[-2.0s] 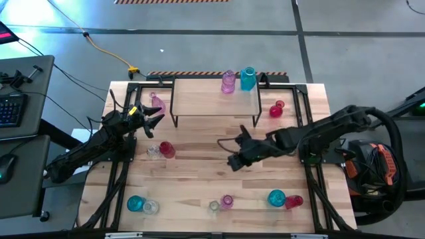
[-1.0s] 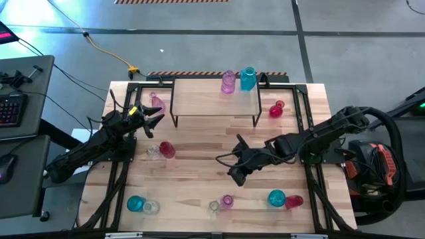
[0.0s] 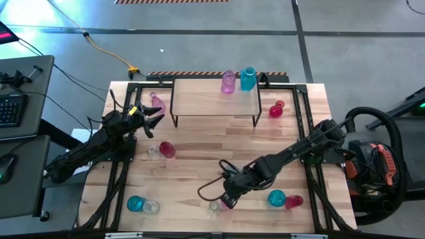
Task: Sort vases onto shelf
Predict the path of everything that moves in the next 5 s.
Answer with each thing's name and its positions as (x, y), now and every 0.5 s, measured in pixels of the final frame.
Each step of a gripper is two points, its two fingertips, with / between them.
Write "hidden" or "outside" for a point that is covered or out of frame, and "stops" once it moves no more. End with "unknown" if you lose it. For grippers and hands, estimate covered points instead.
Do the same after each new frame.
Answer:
small purple glass vase: (227, 202) hidden hidden hidden (230, 175) (232, 148) (234, 114) (232, 102) (230, 97) stops
robot's right gripper: (229, 194)/(231, 192) (230, 200)/(232, 198) (229, 200)/(231, 198) (232, 198)/(232, 198) (232, 176)/(232, 176) (238, 129)/(238, 129) (238, 105)/(238, 105) (232, 94)/(232, 94) stops

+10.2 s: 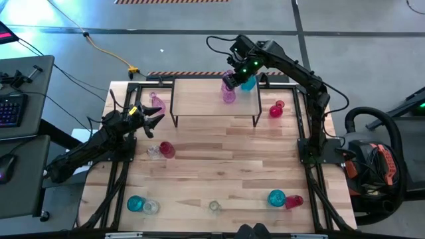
robot's left gripper: (162, 109)/(165, 115) (162, 109)/(165, 115) (162, 109)/(165, 115) (162, 109)/(165, 115) (162, 109)/(165, 115) (162, 109)/(165, 115) (161, 106)/(163, 112) (156, 107)/(156, 113) (150, 108)/(145, 115) (155, 106)/(148, 110) (158, 122)/(151, 124)
robot's right gripper: (228, 87)/(230, 86) (230, 85)/(231, 84) (239, 77)/(240, 75) (255, 97)/(255, 95) (266, 125)/(266, 122) (267, 133)/(267, 131) (267, 132)/(267, 130) (267, 124)/(268, 122) stops

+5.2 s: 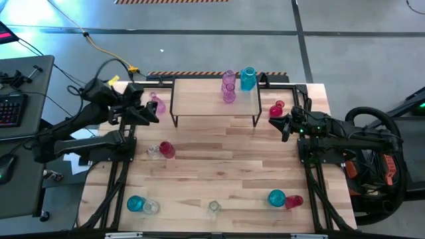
red glass bottle vase: (167, 150) (167, 150) (167, 150) (167, 150) (167, 150) (167, 150) (167, 150) (167, 150) (168, 149) (173, 150) (180, 137)
robot's left gripper: (158, 122)/(149, 124) (155, 72)/(149, 79) (162, 67)/(166, 73) (165, 108)/(167, 114) (162, 131)/(163, 139) (159, 141)/(160, 149) (162, 144)/(163, 151) (165, 145)/(166, 152) (166, 146)/(166, 148) (169, 146)/(169, 146) (174, 131)/(174, 131)

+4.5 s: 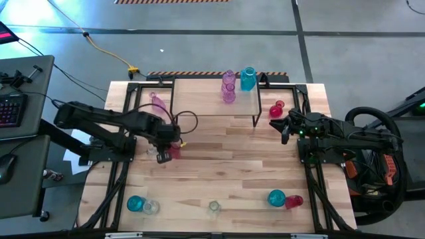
red glass bottle vase: (173, 150) (180, 137) (179, 97) (180, 82) (184, 83) stops
robot's left gripper: (169, 146)/(169, 146) (174, 131)/(174, 131) (171, 91)/(171, 91) (174, 70)/(174, 70) (179, 76)/(179, 77) (179, 82)/(179, 82) (177, 79)/(177, 79) stops

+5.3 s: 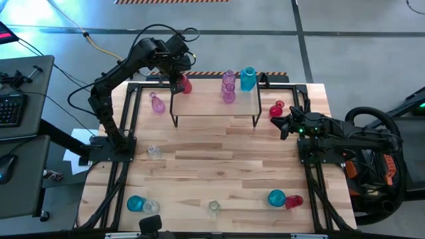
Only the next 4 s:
robot's left gripper: (180, 78)/(180, 79) (181, 77)/(182, 79) (181, 77)/(181, 78) (180, 75)/(181, 78) (181, 74)/(182, 77) (180, 75)/(181, 78) (168, 78)/(169, 81) (177, 103)/(177, 107) (194, 130)/(193, 134)

